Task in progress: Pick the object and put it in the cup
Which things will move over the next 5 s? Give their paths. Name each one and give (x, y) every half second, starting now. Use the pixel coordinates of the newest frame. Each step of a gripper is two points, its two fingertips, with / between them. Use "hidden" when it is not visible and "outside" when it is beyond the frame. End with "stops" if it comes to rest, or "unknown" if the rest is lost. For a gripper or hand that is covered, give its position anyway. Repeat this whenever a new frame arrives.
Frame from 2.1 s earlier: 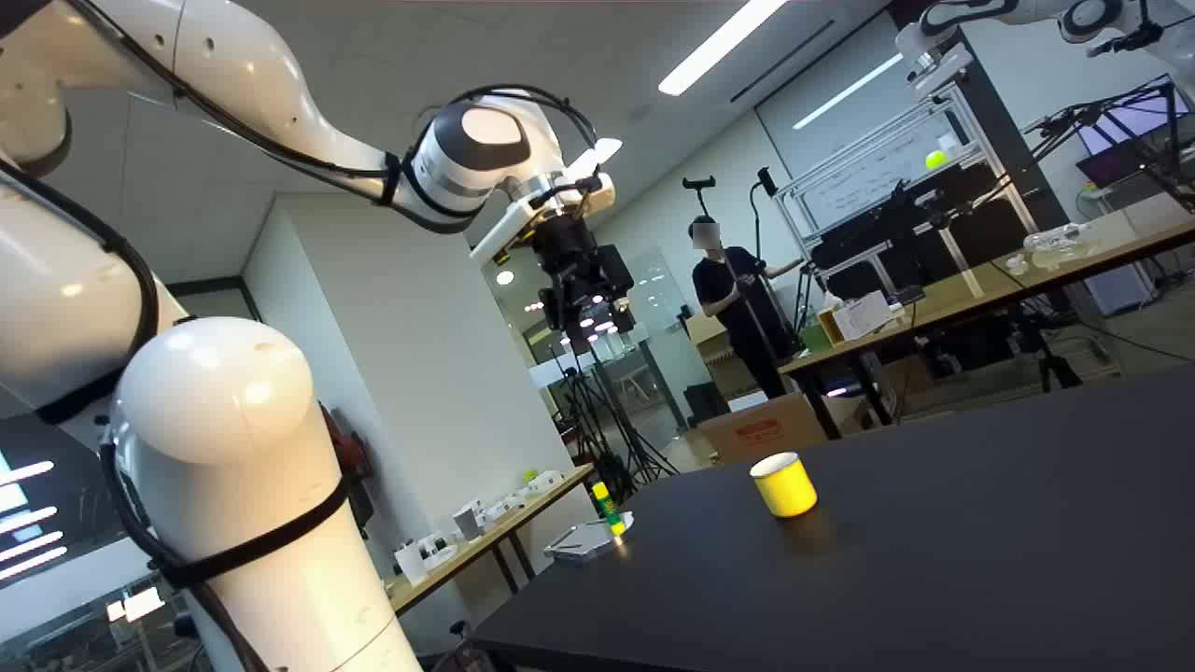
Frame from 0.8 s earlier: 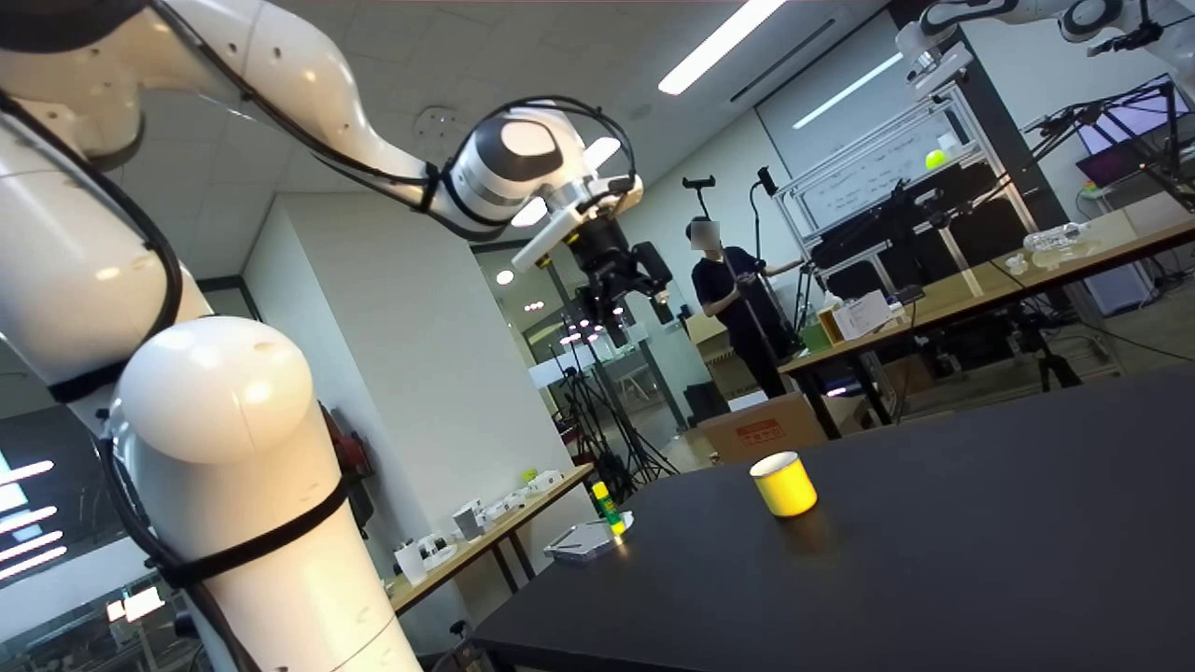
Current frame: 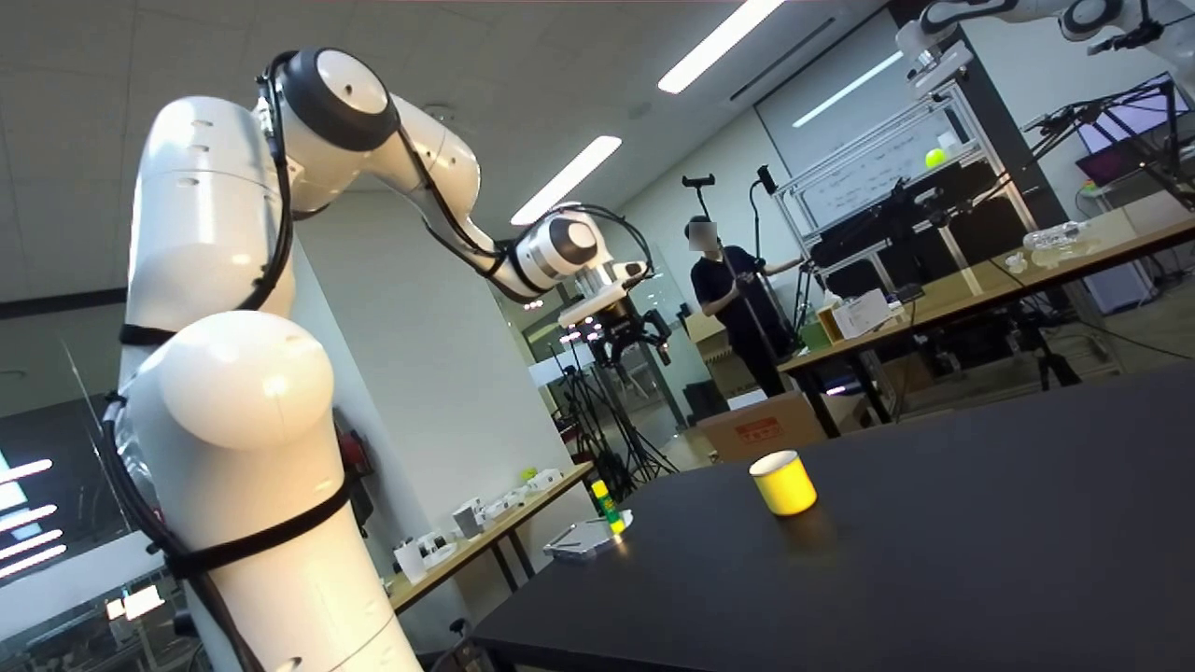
gripper: (668, 365)/(631, 382) (613, 390)/(576, 405) (616, 389)/(579, 405) (621, 395)/(585, 414) (608, 426)/(576, 445) (607, 435)/(576, 454) (607, 435)/(576, 454) (610, 438)/(580, 457) (613, 452)/(585, 470) (605, 467)/(579, 485) (612, 471)/(589, 491)

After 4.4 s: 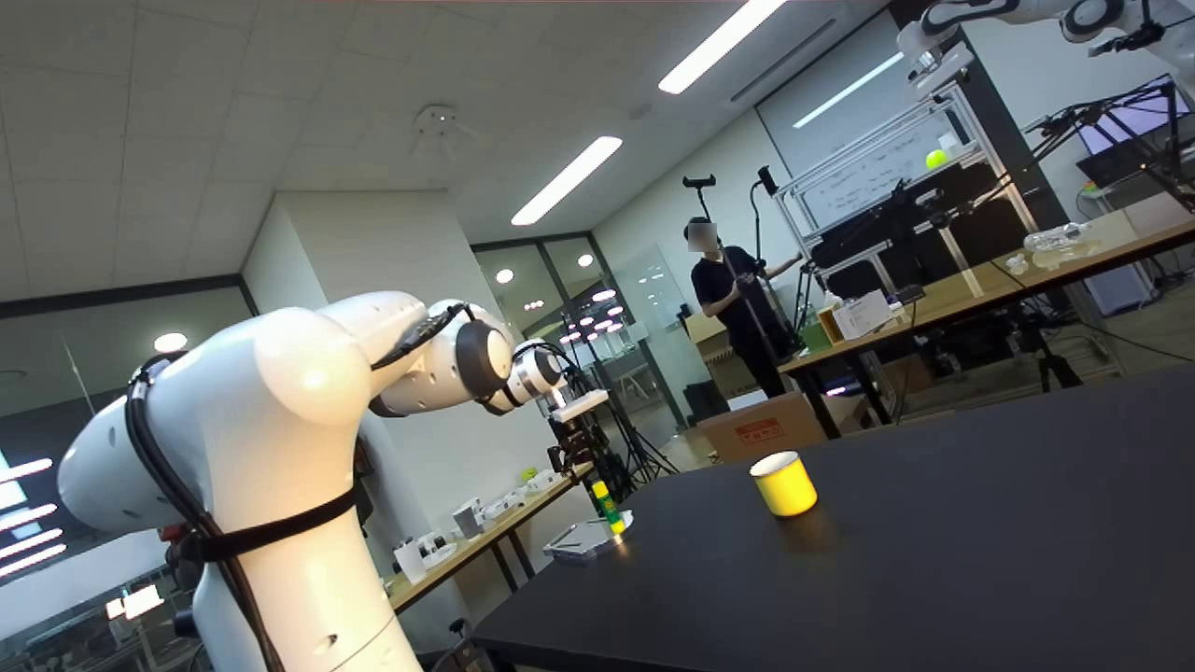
green and yellow glue stick: (609, 508) (609, 508) (609, 508) (609, 508) (610, 505) (625, 474) (662, 437) (697, 415) (710, 411) stops
gripper: (605, 465)/(578, 483) (612, 470)/(588, 490) (608, 476)/(586, 496) (609, 489)/(592, 505) (609, 493)/(601, 501) (620, 460)/(612, 468) (658, 424)/(649, 433) (704, 397)/(693, 406) (710, 401)/(699, 410) stops

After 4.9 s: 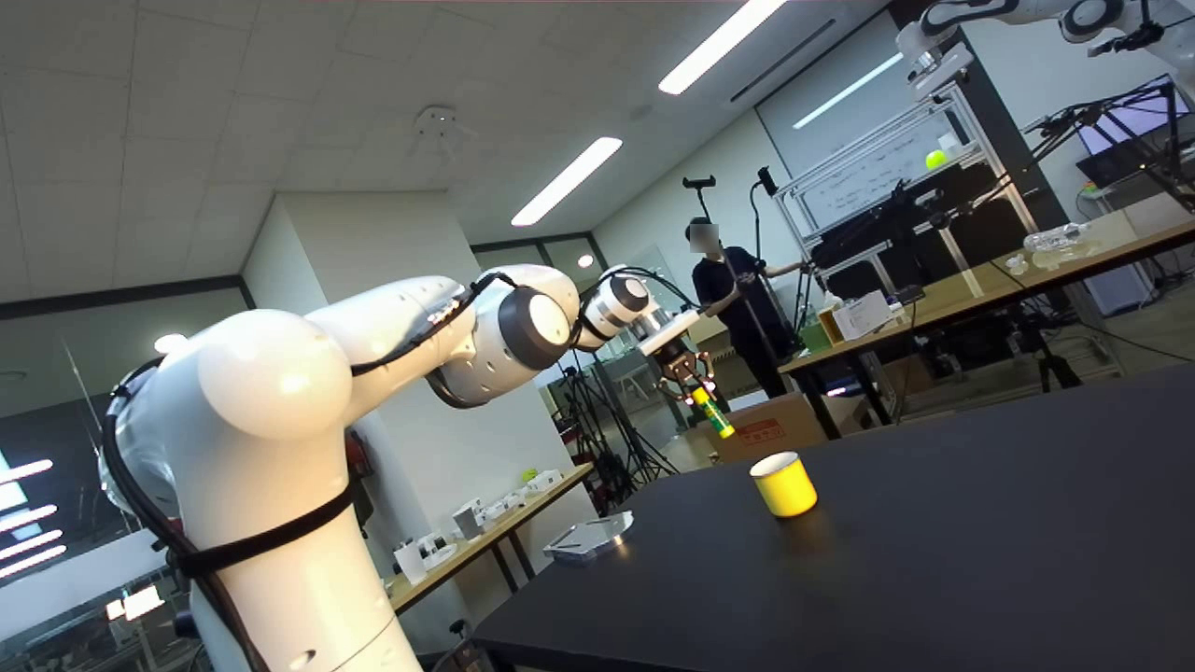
green and yellow glue stick: (713, 413) (724, 414) (734, 415) (741, 417) (742, 420) (747, 420) (752, 422) (759, 429) (764, 440) (767, 459) (775, 476)
gripper: (714, 401)/(702, 410) (728, 396)/(716, 405) (743, 401)/(730, 410) (742, 406)/(729, 414) (742, 407)/(729, 415) (743, 408)/(730, 417) (756, 408)/(742, 417) (761, 409)/(747, 419) (764, 427)/(751, 436) (766, 443)/(752, 451) (771, 431)/(741, 450)

